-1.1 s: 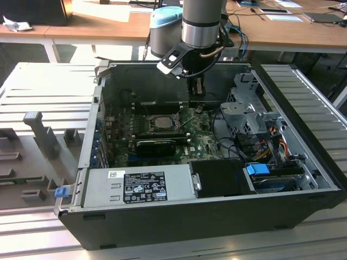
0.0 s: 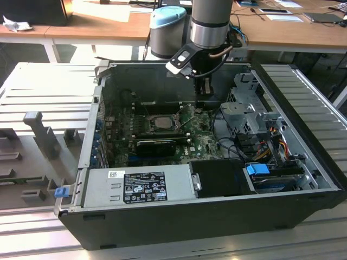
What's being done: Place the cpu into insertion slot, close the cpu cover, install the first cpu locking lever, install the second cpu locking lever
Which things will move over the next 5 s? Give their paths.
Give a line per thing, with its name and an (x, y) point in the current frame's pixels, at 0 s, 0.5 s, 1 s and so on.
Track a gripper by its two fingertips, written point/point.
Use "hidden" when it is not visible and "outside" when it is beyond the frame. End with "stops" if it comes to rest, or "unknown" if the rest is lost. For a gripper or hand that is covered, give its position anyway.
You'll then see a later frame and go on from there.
first metal CPU locking lever: (187, 122) (187, 122) (187, 122) (187, 122) (187, 122) (186, 121) (185, 121) (184, 121) (182, 120) (180, 120) (178, 120)
gripper: (199, 108)/(199, 108) (200, 109)/(200, 108) (200, 110)/(200, 110) (200, 112)/(200, 112) (199, 113)/(199, 112) (198, 113)/(198, 113) (196, 113)/(196, 113) (195, 113)/(195, 113) (193, 113)/(193, 113) (188, 113)/(188, 113) (183, 113)/(183, 113)

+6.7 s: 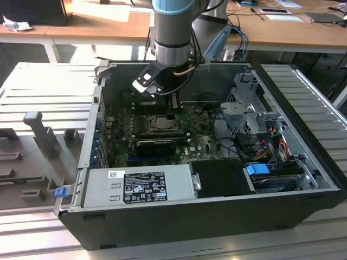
gripper: (171, 119)/(170, 119) (169, 119)/(169, 119) (167, 119)/(167, 119) (166, 119)/(166, 119) (165, 119)/(165, 119) (166, 115)/(166, 115) (166, 109)/(166, 109) stops

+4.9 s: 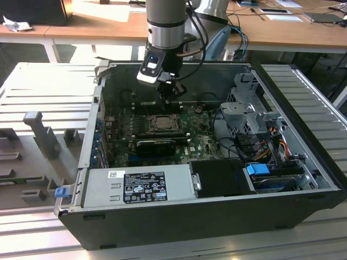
gripper: (167, 109)/(166, 109) (167, 109)/(166, 109) (167, 109)/(166, 108) (166, 108)/(166, 108) (166, 108)/(166, 108) (166, 107)/(165, 107) (165, 107)/(165, 107) (160, 108)/(159, 108) (155, 107)/(155, 107) (153, 108)/(153, 108) (145, 108)/(145, 108)

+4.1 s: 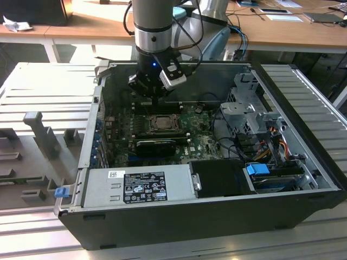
second metal CPU locking lever: (147, 112) (147, 112) (147, 112) (147, 112) (147, 112) (147, 111) (150, 110) (154, 110) (160, 111) stops
gripper: (155, 107)/(155, 107) (151, 108)/(151, 108) (144, 107)/(144, 107) (138, 107)/(138, 107) (136, 103)/(136, 103) (141, 102)/(141, 102) (145, 102)/(145, 102) (152, 104)/(152, 104) (156, 104)/(156, 104) (157, 105)/(157, 105) (161, 108)/(161, 108)

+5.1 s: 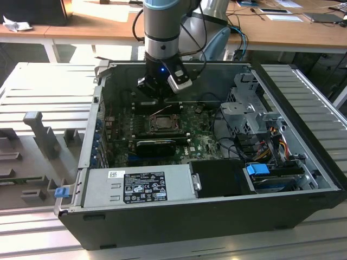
gripper: (162, 108)/(162, 108) (164, 108)/(164, 108) (166, 110)/(166, 110) (168, 112)/(168, 112) (168, 113)/(168, 113) (168, 113)/(168, 113) (169, 114)/(168, 114) (169, 114)/(169, 114) (165, 109)/(165, 109) stops

